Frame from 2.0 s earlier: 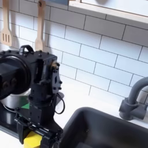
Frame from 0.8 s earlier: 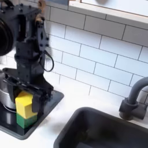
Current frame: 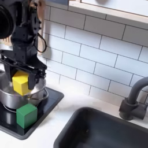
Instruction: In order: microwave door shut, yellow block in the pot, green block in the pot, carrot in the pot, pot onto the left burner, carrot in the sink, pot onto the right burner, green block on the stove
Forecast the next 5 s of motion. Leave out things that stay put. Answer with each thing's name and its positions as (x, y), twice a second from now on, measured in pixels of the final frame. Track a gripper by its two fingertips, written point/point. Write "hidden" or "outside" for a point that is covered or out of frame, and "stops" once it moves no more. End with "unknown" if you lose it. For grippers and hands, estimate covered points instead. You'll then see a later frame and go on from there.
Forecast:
yellow block: (22, 83) (19, 75) (17, 74) (22, 87) (25, 89) (26, 89) (26, 89) (26, 89) hidden hidden hidden
gripper: (18, 76)/(32, 82) (14, 69)/(28, 74) (13, 69)/(26, 74) (13, 68)/(31, 74) (17, 73)/(34, 79) (22, 84)/(40, 91) (21, 92)/(38, 100) (18, 100)/(35, 109) (20, 103)/(37, 111) (21, 105)/(38, 113) (20, 105)/(38, 113)

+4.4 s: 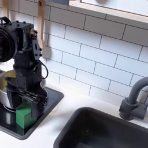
green block: (27, 116) (27, 116) (27, 116) (27, 116) (26, 118) (26, 116) (26, 103) (26, 90) (26, 77) (21, 77) (16, 84)
gripper: (21, 104)/(38, 113) (20, 105)/(37, 113) (22, 108)/(39, 116) (22, 110)/(38, 118) (25, 113)/(34, 117) (25, 114)/(33, 118) (26, 103)/(35, 107) (27, 83)/(36, 87) (26, 71)/(34, 74) (19, 71)/(28, 74) (14, 73)/(30, 79)

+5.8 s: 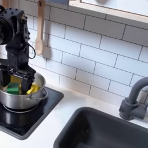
yellow block: (27, 88) (27, 88) (23, 88) (17, 88) (14, 89) (13, 89) stops
green block: (13, 90) (13, 90) (9, 90) (4, 90) (1, 90) stops
steel pot: (21, 89) (21, 89) (18, 90) (12, 90) (9, 90) (8, 91) (6, 91) stops
gripper: (10, 83)/(26, 88) (9, 84)/(25, 90) (4, 83)/(21, 89) outside/(11, 86) outside/(6, 85) outside/(4, 85) outside/(2, 80) outside outside outside outside

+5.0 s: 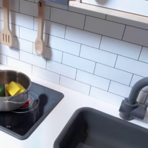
yellow block: (12, 89) (12, 89) (13, 89) (15, 89) (15, 89) (16, 89) stops
steel pot: (6, 91) (6, 91) (7, 91) (8, 91) (9, 91) stops
gripper: outside outside outside outside outside outside outside outside outside (3, 70)/(13, 76) (7, 71)/(21, 78)

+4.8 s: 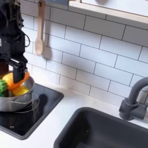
yellow block: (16, 89) (16, 89) (16, 89) (12, 88) (7, 86) (3, 83) (0, 80) hidden hidden hidden hidden
steel pot: (10, 91) (10, 91) (10, 91) (6, 90) (3, 89) (2, 86) (0, 82) hidden hidden hidden hidden
toy carrot: (12, 81) (11, 88) (11, 90) (5, 89) (0, 88) hidden hidden hidden hidden hidden hidden
gripper: (7, 71)/(20, 77) (6, 76)/(20, 83) (3, 86)/(18, 92) outside/(11, 93) outside outside outside outside outside outside outside

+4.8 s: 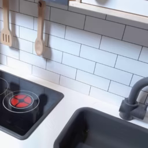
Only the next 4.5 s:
steel pot: hidden (0, 80) (0, 81) (0, 81) (0, 81) (0, 83) stops
gripper: outside outside outside outside outside outside outside outside outside outside/(10, 68)

